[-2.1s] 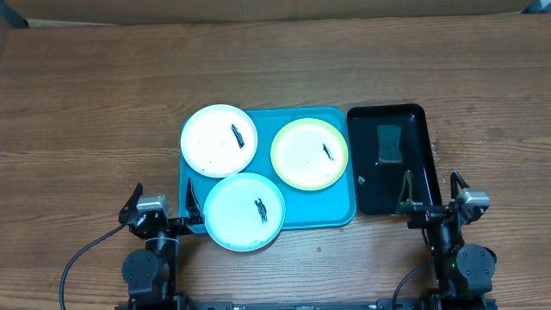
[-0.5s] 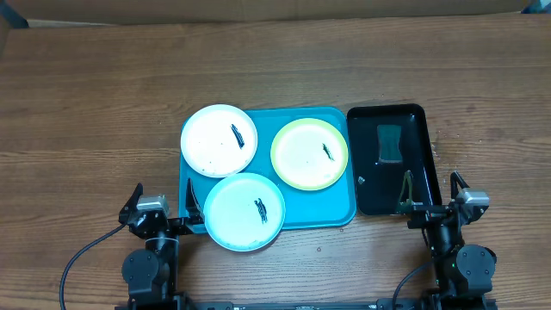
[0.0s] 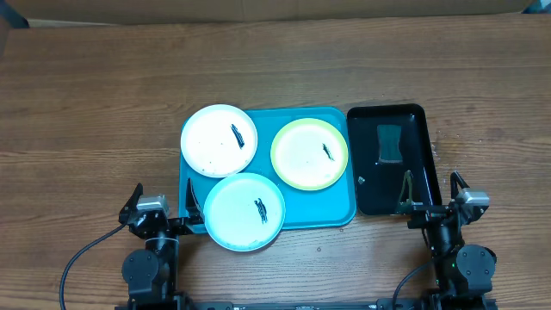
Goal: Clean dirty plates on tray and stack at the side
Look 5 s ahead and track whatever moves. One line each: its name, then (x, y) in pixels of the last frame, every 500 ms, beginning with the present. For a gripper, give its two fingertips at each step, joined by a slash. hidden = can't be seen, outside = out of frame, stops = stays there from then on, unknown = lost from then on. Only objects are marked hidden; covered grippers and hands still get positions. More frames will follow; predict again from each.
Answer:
robot's right gripper: (409, 173)/(452, 174) (402, 175)/(439, 176) (409, 149)/(452, 158) (398, 122)/(426, 130) (385, 130)/(411, 135) (381, 150)/(404, 153) (381, 144)/(404, 148) (378, 142)/(398, 144) (380, 142)/(399, 144) (382, 146)/(396, 147) (388, 147)/(390, 147)

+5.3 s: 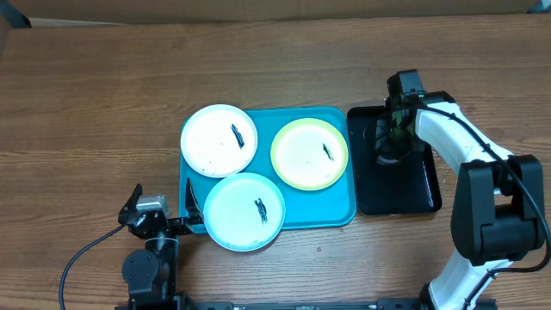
robot's left gripper: (140, 186)/(186, 181) (140, 186)/(186, 180) (167, 176)/(212, 184) (201, 132)/(235, 128) (239, 138)/(245, 135) (260, 152)/(278, 148) (265, 155)/(277, 152) (264, 154)/(272, 152) (270, 156)/(277, 155) (270, 157)/(274, 157) (271, 157)/(273, 157)

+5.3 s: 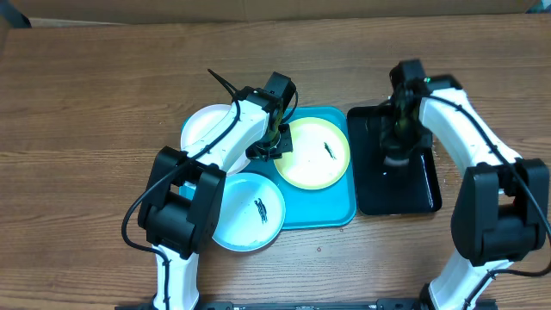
dark green sponge: (396, 147) (397, 143) (397, 144) (394, 142) (381, 130) (349, 130) (330, 138) (328, 140) (320, 142) (308, 145) (308, 149)
robot's right gripper: (397, 146)/(397, 146) (398, 155)/(398, 155) (398, 140)/(398, 140) (396, 145)/(396, 145) (394, 145)/(394, 145) (343, 125)/(343, 125) (334, 140)/(334, 140) (329, 141)/(329, 141) (326, 143)/(326, 143) (311, 161)/(311, 161) (318, 135)/(318, 135)

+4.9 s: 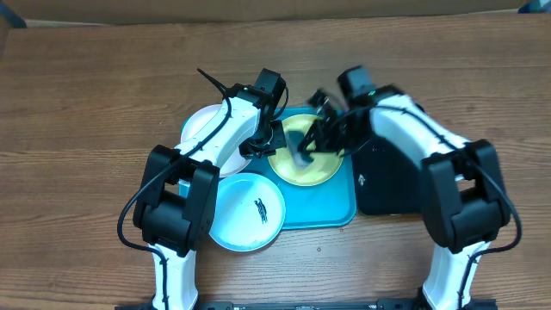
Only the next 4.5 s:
yellow-green plate: (306, 150) (306, 150) (306, 150) (306, 150) (308, 150) (314, 134) (319, 114) (360, 125) (396, 141) (405, 153)
dark green sponge: (300, 148) (343, 152) (386, 156) (395, 155) (395, 155) (395, 155) (395, 155) (395, 155) hidden hidden
robot's left gripper: (266, 154)/(266, 154) (266, 154)/(268, 154) (261, 156)/(271, 154) (262, 158)/(276, 155) (270, 160)/(271, 160) (271, 140)/(271, 140) (281, 118)/(281, 118) (320, 122)/(320, 122) (356, 129)/(356, 129) (377, 140)/(377, 140)
robot's right gripper: (305, 146)/(305, 146) (390, 129)/(390, 129) (393, 154)/(399, 155) (392, 137)/(416, 143) (425, 98)/(463, 115) stops

